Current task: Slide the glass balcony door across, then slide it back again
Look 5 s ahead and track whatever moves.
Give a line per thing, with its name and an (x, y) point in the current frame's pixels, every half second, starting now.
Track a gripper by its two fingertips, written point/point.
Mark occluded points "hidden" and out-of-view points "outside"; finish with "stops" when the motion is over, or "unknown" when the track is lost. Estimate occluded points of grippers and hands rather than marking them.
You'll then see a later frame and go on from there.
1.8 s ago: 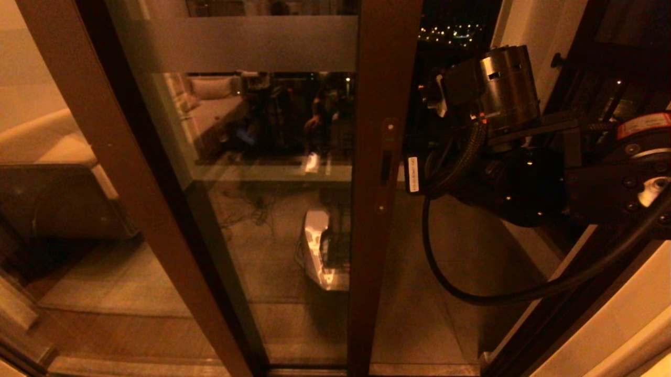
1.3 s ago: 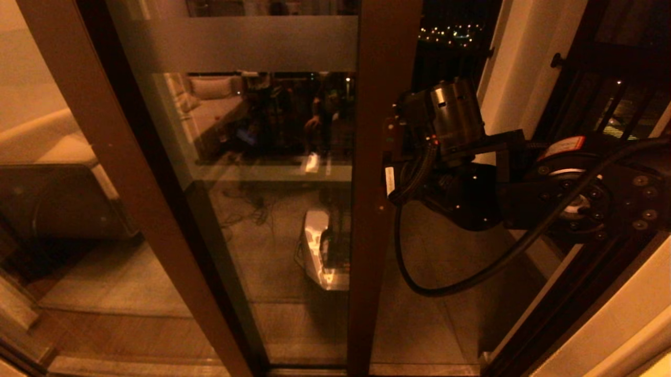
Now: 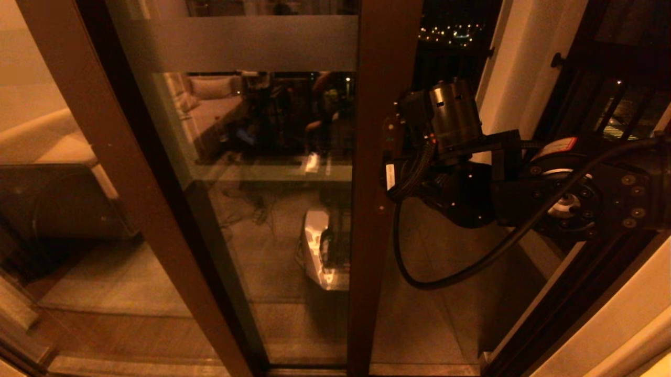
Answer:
robot's right gripper: (390, 161)/(392, 161) (388, 164)/(390, 164) (389, 163)/(391, 163) (384, 167)/(386, 167) (394, 166)/(396, 166) (398, 159)/(400, 159) (399, 161)/(400, 160) (405, 160)/(406, 160) (414, 160)/(416, 160) (420, 160)/(422, 160) (424, 160)/(426, 160)

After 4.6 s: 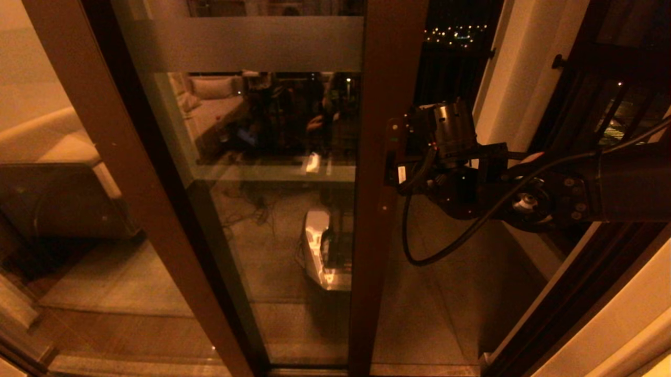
sliding glass door with brown frame: (235, 176) (240, 176) (246, 176) (251, 176) (251, 176) (251, 176) (253, 176) (256, 176) (264, 175) (272, 175) (275, 175)
robot's right gripper: (420, 160)/(422, 160) (426, 160)/(427, 159) (433, 158)/(435, 158) (440, 156)/(442, 156) (441, 156)/(443, 156) (447, 155)/(448, 154) (453, 153)/(455, 153) (464, 152)/(466, 152) (474, 151)/(476, 151) (485, 151)/(487, 151) (490, 156)/(492, 156)

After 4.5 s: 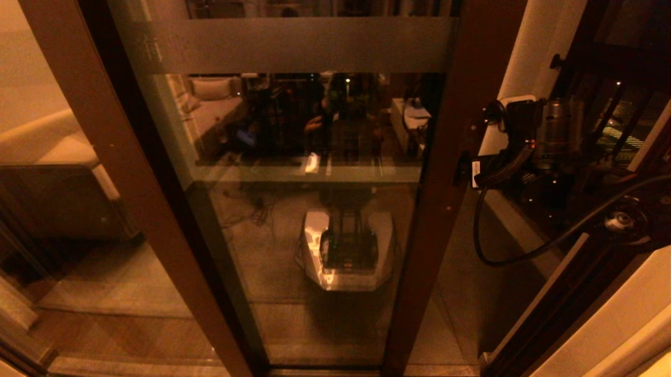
sliding glass door with brown frame: (273, 175) (275, 175) (278, 175) (282, 175) (293, 175) (300, 174) stops
robot's right gripper: (486, 151)/(488, 151) (491, 156)/(493, 156) (499, 159)/(501, 159) (513, 156)/(515, 156) (520, 154)/(522, 154) (527, 152)/(529, 151) (525, 155)/(527, 155) (525, 155)/(528, 155) (529, 155)/(531, 155) (534, 155)/(536, 155) (538, 155)/(540, 155)

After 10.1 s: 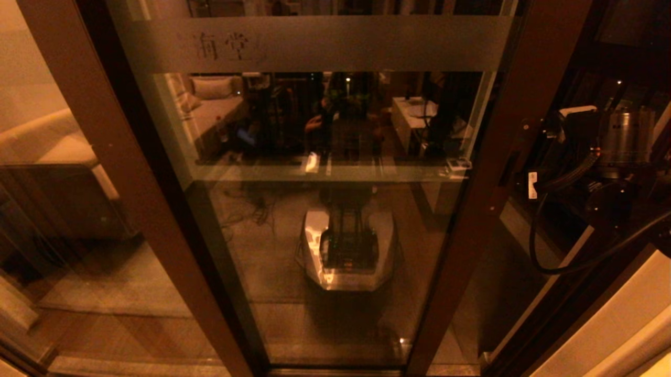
sliding glass door with brown frame: (301, 174) (301, 174) (301, 174) (303, 174) (311, 174) (324, 173) (338, 173) (351, 172) stops
robot's right gripper: (537, 164)/(539, 163) (519, 168)/(521, 168) (530, 168)/(532, 168) (538, 167)/(540, 167) (549, 168)/(551, 168) (570, 165)/(572, 165) (589, 164)/(591, 163) (597, 159)/(599, 159) (607, 150)/(610, 150) (605, 156)/(608, 155) (612, 156)/(614, 156)

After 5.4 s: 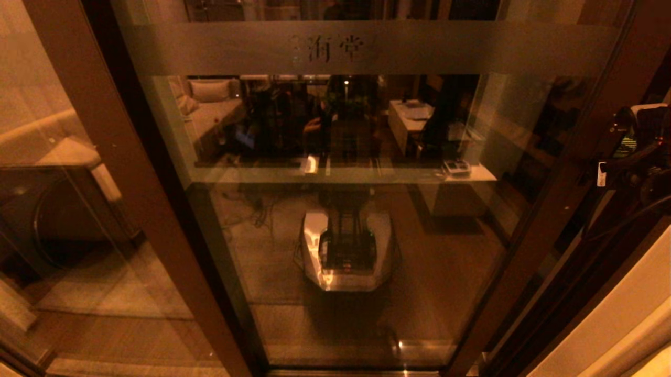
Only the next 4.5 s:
sliding glass door with brown frame: (356, 172) (366, 170) (372, 169) stops
robot's right gripper: (618, 155)/(620, 155) (626, 153)/(628, 153) (634, 149)/(636, 148) (652, 147)/(654, 147) outside (624, 151)/(626, 151) (648, 156)/(651, 156) (631, 164)/(633, 164) (621, 161)/(623, 161) (606, 162)/(608, 162)

